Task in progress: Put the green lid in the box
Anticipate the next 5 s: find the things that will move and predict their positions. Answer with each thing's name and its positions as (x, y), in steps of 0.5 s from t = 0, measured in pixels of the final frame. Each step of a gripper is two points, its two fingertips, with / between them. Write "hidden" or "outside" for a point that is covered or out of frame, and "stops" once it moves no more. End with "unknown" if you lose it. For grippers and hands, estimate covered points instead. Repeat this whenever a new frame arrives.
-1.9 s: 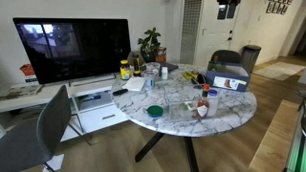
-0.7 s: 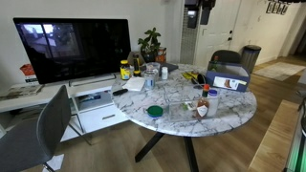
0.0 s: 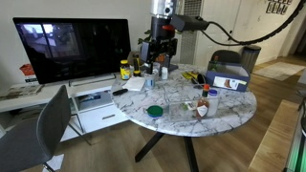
green lid: (155, 110) (155, 110) (155, 110) (155, 110) (155, 110) (155, 110) (155, 110) (156, 110) (155, 110) (154, 109) (154, 100)
gripper: (166, 67)/(150, 73) (162, 80)/(149, 89) (158, 82)/(146, 91) (152, 92)/(141, 100) (151, 101)/(140, 109) (148, 107)/(143, 111) (153, 109)/(148, 113) (152, 111)/(147, 114) (151, 112)/(148, 114) (148, 112)/(148, 112) (147, 105)/(146, 105)

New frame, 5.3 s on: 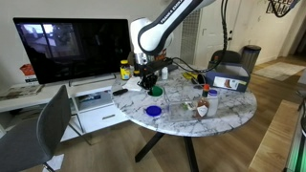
green lid: (155, 91) (168, 74) (180, 68) (184, 62) (197, 60) (204, 59) (206, 58) (210, 58) (215, 63) (215, 68) hidden
gripper: (150, 95)/(150, 95) (165, 76)/(165, 76) (178, 69)/(178, 69) (179, 66)/(179, 66) (195, 60)/(195, 60) (199, 65)/(199, 65) (198, 62)/(198, 62) (206, 57)/(205, 58) (211, 64)/(210, 64) (210, 70)/(210, 70) (211, 70)/(210, 70)

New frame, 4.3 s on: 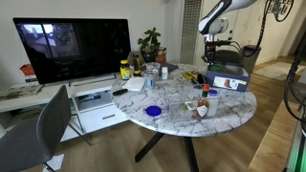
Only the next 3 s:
gripper: (210, 68)/(210, 68) (210, 70)/(210, 70) (213, 72)/(213, 72) (215, 75)/(215, 75) (216, 75)/(215, 75) (216, 76)/(211, 75) (219, 66)/(209, 65)

